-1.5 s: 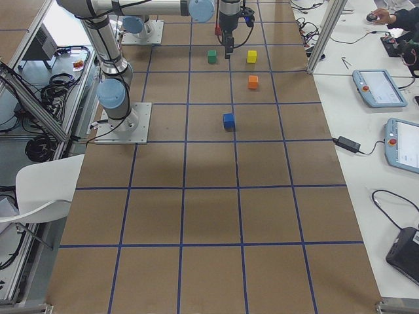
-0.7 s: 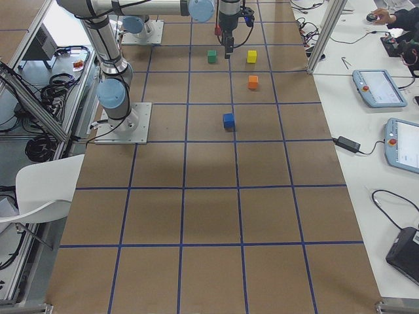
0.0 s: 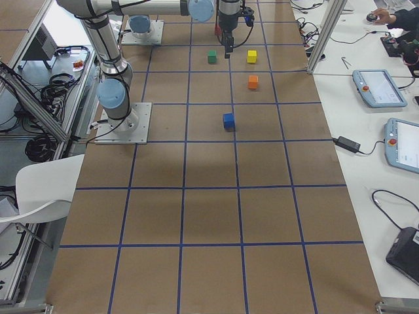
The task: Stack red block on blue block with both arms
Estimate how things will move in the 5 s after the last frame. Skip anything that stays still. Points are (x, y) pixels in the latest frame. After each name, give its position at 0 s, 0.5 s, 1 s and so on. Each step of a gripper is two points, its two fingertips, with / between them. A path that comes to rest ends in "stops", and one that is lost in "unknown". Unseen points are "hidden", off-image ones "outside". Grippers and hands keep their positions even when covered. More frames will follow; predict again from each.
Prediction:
red block: (219, 29) (219, 29) (219, 29) hidden hidden hidden (234, 40) (231, 57) (230, 63) (228, 66) (228, 68)
robot's left gripper: (218, 7)/(218, 14) (218, 19)/(215, 27) (219, 23)/(217, 31) (220, 25)/(219, 30) (226, 21)/(225, 26) (232, 25)/(232, 30) (234, 38)/(235, 43) (231, 54)/(232, 60) (228, 63)/(229, 68) (234, 49)/(236, 58) (238, 12)/(238, 20)

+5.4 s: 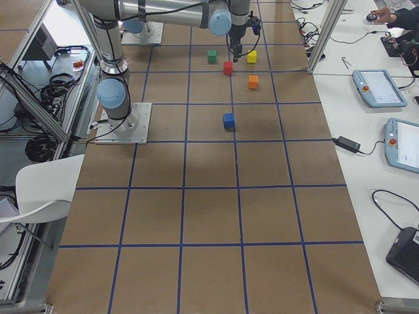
red block: (228, 68) (228, 68) (228, 68) (228, 68) (227, 67) (228, 64) (231, 69) (233, 86) (236, 104) (234, 107) (232, 110)
robot's right gripper: (232, 49)/(235, 62) (228, 47)/(232, 58) (228, 54)/(231, 65) (226, 58)/(229, 69) (225, 63)/(227, 72) (226, 60)/(227, 66) (232, 61)/(232, 69) (238, 81)/(238, 89) (235, 98)/(236, 106) (231, 107)/(233, 116) (229, 107)/(231, 116)

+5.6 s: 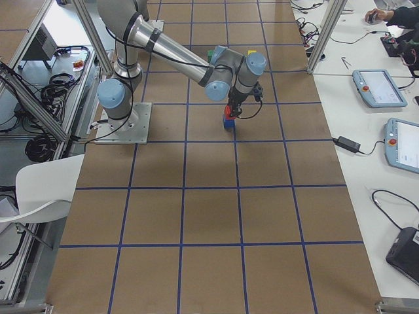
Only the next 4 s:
robot's right gripper: (228, 107)/(230, 116) (228, 108)/(229, 117) (228, 105)/(231, 118) (236, 91)/(239, 106) (234, 61)/(238, 75) (229, 49)/(233, 62) (230, 49)/(233, 62) (230, 52)/(231, 65) (228, 47)/(230, 60)

